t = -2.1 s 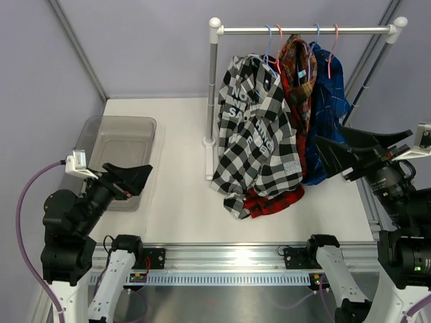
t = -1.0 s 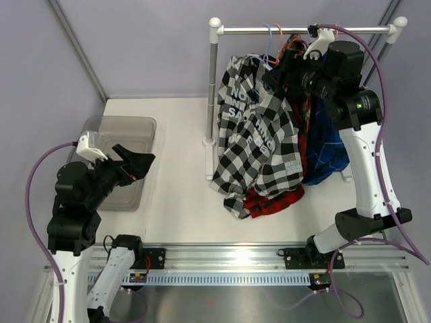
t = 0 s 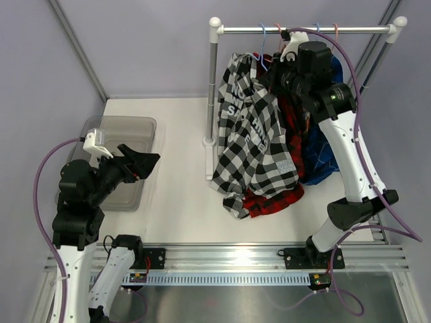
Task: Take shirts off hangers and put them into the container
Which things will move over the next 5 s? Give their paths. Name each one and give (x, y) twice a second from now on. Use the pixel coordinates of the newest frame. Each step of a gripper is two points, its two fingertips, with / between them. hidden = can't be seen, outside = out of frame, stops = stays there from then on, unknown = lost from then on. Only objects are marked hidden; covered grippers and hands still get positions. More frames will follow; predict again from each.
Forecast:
black and white checked shirt: (252, 137) (254, 141) (250, 161) (246, 168) (241, 175) (236, 177) (232, 174) (227, 172) (216, 174) (216, 176) (224, 184)
light blue hanger: (259, 69) (261, 77) (247, 113) (233, 128) (218, 143) (208, 146) (200, 141) (192, 136) (184, 140) (180, 144) (181, 155)
red and black checked shirt: (275, 138) (274, 138) (272, 138) (271, 137) (270, 137) (269, 136) stops
robot's left gripper: (142, 156)/(158, 153) (149, 133)/(165, 132) (189, 122)/(204, 131) (215, 128)/(229, 139) (224, 127)/(225, 128) (208, 111)/(209, 111) (201, 108)/(201, 108) (192, 103)/(192, 104) (175, 102)/(176, 102) (164, 119)/(164, 119) (170, 132)/(170, 132)
robot's right gripper: (262, 79)/(262, 79) (272, 73)/(272, 73) (250, 135)/(250, 135) (234, 147)/(234, 146) (225, 158)/(225, 158) (239, 171)/(255, 158) (260, 182)/(272, 174) (279, 178)/(279, 178) (297, 180)/(297, 180) (298, 154)/(298, 154) (310, 141)/(310, 141)

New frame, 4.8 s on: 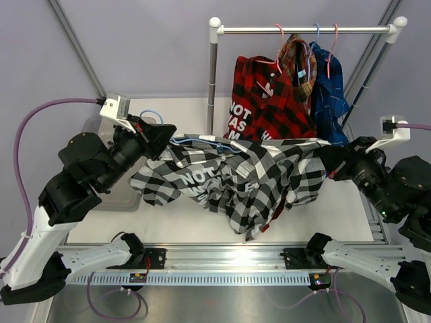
black and white checked shirt: (232, 178) (213, 190) (203, 193) (200, 194) (197, 200) (203, 198) (212, 195) (210, 199) (204, 208) (205, 212) (205, 212)
light blue hanger: (186, 148) (176, 164) (176, 163) (180, 161) (174, 173) (177, 171) (189, 171) (197, 174) (203, 175) (210, 175) (214, 177)
robot's left gripper: (172, 125)/(172, 125) (160, 144)/(160, 144) (171, 141)/(171, 141) (169, 134)/(169, 134) (167, 149)/(167, 149) (166, 150)/(167, 151) (182, 143)/(183, 143) (170, 154)/(170, 154) (193, 144)/(193, 144) (198, 147)/(198, 147) (202, 148)/(202, 148)
robot's right gripper: (318, 144)/(318, 144) (286, 143)/(286, 143) (251, 158)/(265, 154) (259, 184)/(276, 167) (251, 184)/(268, 164) (263, 177)/(263, 177) (312, 152)/(312, 152) (259, 167)/(259, 167) (278, 157)/(301, 151) (248, 188)/(258, 169) (244, 184)/(245, 183)

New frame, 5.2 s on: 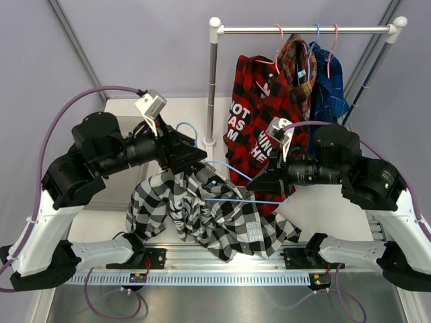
black and white checked shirt: (205, 212) (204, 208) (206, 209) (207, 211) (207, 213) (207, 213) (207, 213) (210, 214) (196, 197) (140, 123) (87, 91)
light blue hanger: (215, 178) (235, 158) (258, 111) (243, 75) (233, 60) (232, 74) (231, 75) (237, 76) (230, 74) (237, 79) (229, 79)
red and black checked shirt: (265, 135) (265, 135) (265, 135) (265, 135) (265, 135) (265, 135) (265, 135) (265, 135) (258, 137) (251, 145) (251, 145)
robot's left gripper: (195, 142)/(205, 152) (138, 149)/(159, 155) (160, 164)/(183, 164) (162, 167)/(184, 167) (168, 170)/(190, 170) (178, 178)/(201, 179) (192, 201)/(213, 203) (209, 205)/(209, 205) (194, 168)/(195, 168) (112, 119)/(113, 119) (30, 78)/(30, 78)
robot's right gripper: (248, 185)/(248, 185) (268, 176)/(268, 176) (301, 129)/(301, 129) (246, 96)/(246, 96) (242, 89)/(242, 89) (236, 107)/(261, 105) (290, 117)/(320, 117) (305, 140)/(334, 139) (319, 148)/(346, 146) (303, 148)/(331, 145) (277, 149)/(305, 144)

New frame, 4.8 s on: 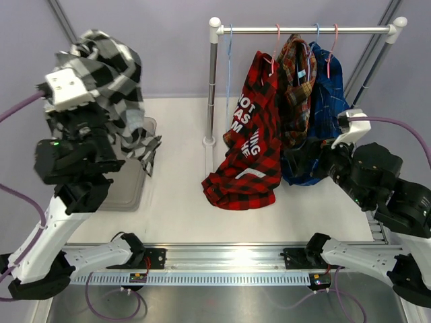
black and white checked shirt: (104, 94) (49, 84) (79, 124) (109, 164) (116, 177) stops
light blue hanger: (228, 79) (229, 78) (227, 78) (226, 78) (230, 79) (234, 79) (237, 77) (233, 78) (231, 77) (231, 72) (229, 71)
red and black checked shirt: (251, 145) (251, 145) (251, 145) (251, 145) (251, 145) (251, 143) (256, 137) (263, 160) (269, 178) (270, 187) (272, 192)
pink hanger: (271, 74) (271, 74) (271, 74) (271, 74) (271, 74) (271, 71) (272, 62) (274, 105) (275, 136) (270, 146) (267, 151)
brown plaid shirt: (291, 98) (291, 98) (291, 98) (291, 98) (291, 98) (291, 98) (290, 98) (286, 101) (283, 102) stops
robot's left gripper: (74, 89)/(75, 89) (39, 83)/(40, 83) (110, 152)/(110, 152) (97, 166)/(97, 166) (95, 171)/(112, 154) (95, 141)/(116, 129) (155, 124)/(173, 128) (201, 117)/(219, 128) (245, 122)/(265, 133) (251, 117)/(272, 130) (273, 124)/(273, 124)
robot's right gripper: (285, 149)/(313, 145) (276, 151)/(304, 145) (275, 153)/(302, 147) (278, 155)/(305, 148) (264, 113)/(294, 112) (265, 101)/(272, 101) (275, 81)/(275, 81) (286, 131)/(287, 130) (285, 167)/(285, 167) (279, 176)/(280, 176) (279, 174)/(279, 174)

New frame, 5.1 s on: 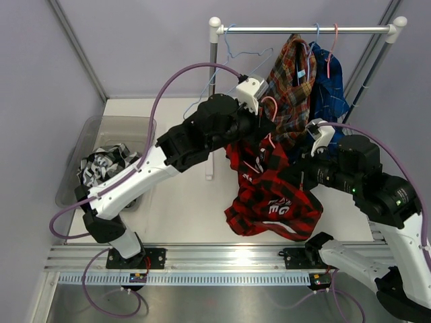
light blue hanger: (228, 71) (232, 71) (231, 71) (230, 71) (232, 73) (229, 78) (235, 76) (233, 74) (239, 75) (240, 78) (235, 78)
red and black checked shirt: (272, 192) (261, 185) (254, 182) (255, 181) (265, 179) (267, 185) (255, 182) (252, 180) (226, 181) (226, 184) (213, 188)
pink hanger: (267, 151) (243, 137) (233, 133) (231, 132) (222, 128) (219, 137) (201, 141) (199, 149) (180, 148) (180, 143) (176, 152)
robot's left gripper: (273, 124)/(273, 124) (249, 111)/(249, 111) (237, 107)/(237, 107) (236, 107)/(236, 107) (213, 97)/(213, 97) (209, 107)/(209, 107) (193, 121)/(193, 121) (191, 128)/(191, 128) (168, 124)/(168, 124) (168, 115)/(168, 115) (154, 129)/(154, 129)
robot's right gripper: (279, 173)/(279, 173) (285, 187)/(301, 178) (294, 195)/(304, 190) (296, 191)/(296, 191) (347, 194)/(347, 194) (372, 202)/(372, 202) (348, 149)/(348, 149) (349, 150)/(349, 150) (299, 175)/(299, 175) (308, 175)/(308, 175) (283, 171)/(302, 169)

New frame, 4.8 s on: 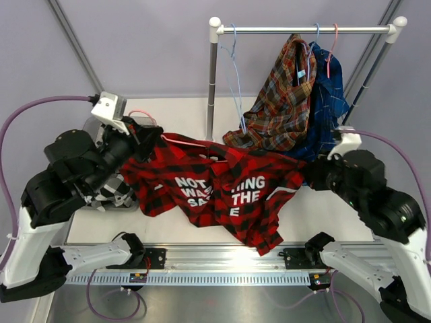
light blue hanger: (235, 78) (234, 79) (230, 78) (228, 74) (228, 73) (227, 73) (229, 76) (228, 77) (230, 77) (233, 78) (236, 78)
red and black checked shirt: (217, 186) (206, 191) (208, 191) (209, 191) (217, 186) (213, 187) (215, 192) (217, 195) (216, 195) (213, 196) (209, 198)
pink hanger: (172, 151) (185, 153) (190, 152) (192, 152) (198, 150) (200, 149) (208, 154) (214, 157) (212, 158) (209, 158) (207, 157)
robot's left gripper: (160, 127)/(160, 127) (169, 127)/(169, 127) (176, 125)/(176, 125) (177, 126)/(177, 126) (176, 128)/(176, 128) (179, 128)/(179, 128) (196, 130)/(196, 130) (204, 134)/(204, 134) (199, 135)/(199, 135) (196, 136)/(196, 136) (188, 132)/(188, 132)
robot's right gripper: (301, 167)/(304, 167) (278, 186)/(292, 166) (259, 182)/(269, 166) (259, 183)/(263, 177) (288, 161)/(288, 161) (271, 170)/(288, 167) (265, 157)/(274, 147) (228, 174)/(237, 164) (249, 178)/(259, 169) (253, 180)/(260, 174) (261, 195)/(268, 189)

